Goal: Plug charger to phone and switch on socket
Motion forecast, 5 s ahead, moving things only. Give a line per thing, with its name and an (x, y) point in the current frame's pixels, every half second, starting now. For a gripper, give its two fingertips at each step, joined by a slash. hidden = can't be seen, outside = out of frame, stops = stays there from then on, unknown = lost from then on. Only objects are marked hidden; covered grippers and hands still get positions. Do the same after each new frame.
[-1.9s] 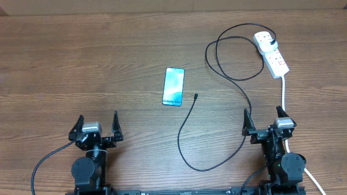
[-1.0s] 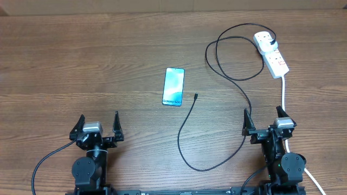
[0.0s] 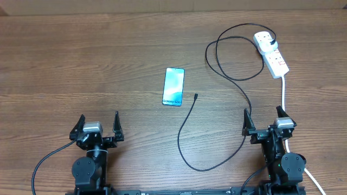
robot's left gripper: (86, 116)/(115, 114) (86, 116)/(115, 114) (86, 116)/(115, 114) (113, 110)/(137, 119) (83, 98)/(120, 114) (102, 51)/(131, 57) (123, 66)/(156, 64) (152, 82)/(179, 81) (158, 85)/(182, 85) (163, 80)/(187, 81) (160, 85)/(183, 86)

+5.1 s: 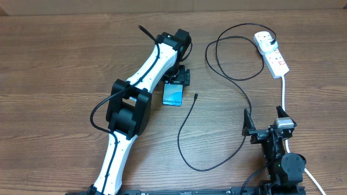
robot's left gripper: (159, 85)/(183, 86) (161, 84)/(185, 84) (161, 86)/(185, 86) (161, 89)/(184, 89) (161, 92)/(184, 92) (161, 91)/(184, 91) (163, 90)/(184, 90) stops

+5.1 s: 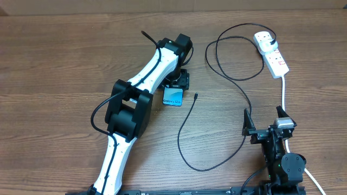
blue-screen smartphone: (174, 87) (178, 89) (190, 90) (196, 91) stops
robot's left gripper: (165, 89)/(182, 90) (169, 92)/(187, 91) (180, 87)/(194, 77) (176, 78)/(187, 62) (177, 83)/(197, 72) (182, 83)/(207, 81) (181, 81)/(205, 77) (181, 87)/(204, 84) (183, 89)/(206, 86) (182, 91)/(206, 89) (185, 91)/(205, 89)

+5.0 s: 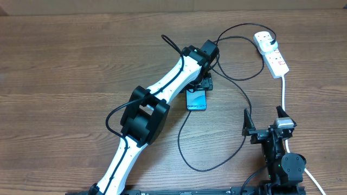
blue-screen smartphone: (196, 91) (195, 91) (194, 92) (193, 92) (192, 91) (192, 91) (192, 91) (192, 91) (191, 92) (191, 87) (193, 79)
robot's left gripper: (184, 91)/(205, 89) (186, 91)/(204, 89) (185, 92)/(203, 90) (184, 87)/(201, 83) (178, 86)/(200, 81) (181, 95)/(204, 92) (182, 93)/(203, 90) (183, 93)/(200, 90) (181, 94)/(198, 91) (182, 88)/(198, 83) (188, 86)/(203, 76)

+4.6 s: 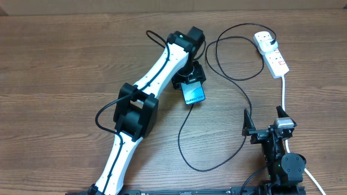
blue-screen smartphone: (191, 86) (193, 76) (191, 65) (186, 53) (180, 49) (176, 47) (176, 47) (176, 47) hidden hidden hidden
robot's left gripper: (183, 89)/(200, 83) (189, 83)/(202, 72) (192, 67)/(201, 52) (184, 60)/(189, 42) (178, 55)/(180, 35) (177, 54)/(179, 34) (177, 54)/(179, 34) (177, 56)/(180, 37) (184, 62)/(189, 44) stops
robot's right gripper: (246, 110)/(276, 107) (246, 110)/(276, 107) (246, 110)/(276, 107) (246, 110)/(276, 107) (244, 110)/(274, 105) (236, 133)/(262, 108) (240, 80)/(266, 67) (178, 80)/(200, 79) (181, 55)/(202, 58) (183, 60)/(199, 63) (185, 55)/(195, 57)

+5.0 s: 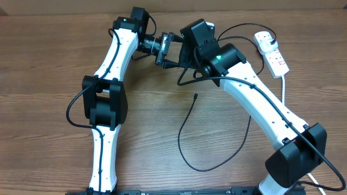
robot's left gripper: (186, 63)/(192, 45) (186, 63)/(191, 45) (186, 64)/(191, 46) (186, 64)/(191, 45) (186, 64)/(191, 45) (186, 64)/(191, 45) (185, 65)/(192, 42) (165, 57)/(173, 35) (155, 47)/(162, 30) (168, 34)/(176, 13) (170, 35)/(174, 11)
robot's right gripper: (185, 55)/(195, 57) (188, 53)/(196, 55) (186, 55)/(191, 56) (187, 55)/(191, 56) (187, 56)/(191, 56) (190, 56)/(190, 56) (190, 56)/(190, 56) (198, 55)/(198, 55) (202, 37)/(202, 37) (199, 25)/(199, 25) (197, 25)/(197, 25)

